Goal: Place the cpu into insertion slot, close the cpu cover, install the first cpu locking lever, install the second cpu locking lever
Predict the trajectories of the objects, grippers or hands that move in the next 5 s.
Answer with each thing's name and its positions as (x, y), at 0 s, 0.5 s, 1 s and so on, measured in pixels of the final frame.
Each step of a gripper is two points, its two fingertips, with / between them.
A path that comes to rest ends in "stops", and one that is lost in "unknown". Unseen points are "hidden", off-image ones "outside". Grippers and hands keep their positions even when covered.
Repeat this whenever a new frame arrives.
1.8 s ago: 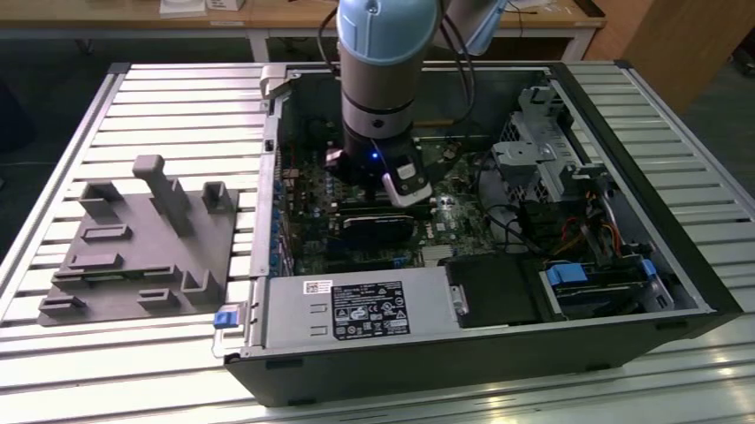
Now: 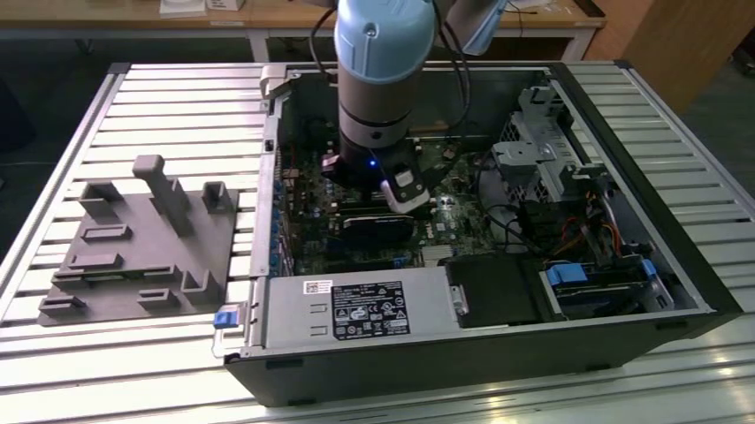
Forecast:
gripper: (368, 200)/(367, 200) (367, 200)/(366, 200) (365, 199)/(364, 199) (363, 198)/(363, 198) (362, 199)/(362, 199) (362, 199)/(362, 199) (362, 197)/(362, 197) (362, 191)/(362, 191) (363, 186)/(362, 186) stops

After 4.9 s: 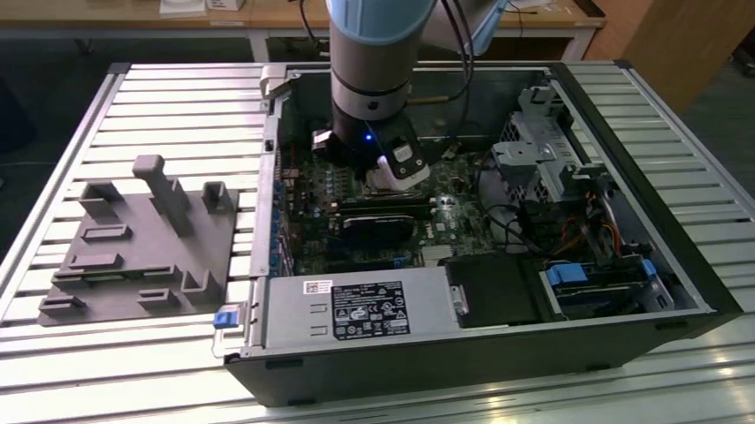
gripper: (363, 180)/(363, 180) (364, 184)/(363, 184) (365, 191)/(365, 191) (367, 191)/(366, 191) (376, 191)/(376, 191) (386, 191)/(385, 191) (390, 190)/(389, 190) (390, 187)/(390, 187) (391, 184)/(390, 184) (395, 182)/(395, 182) (396, 181)/(396, 181)

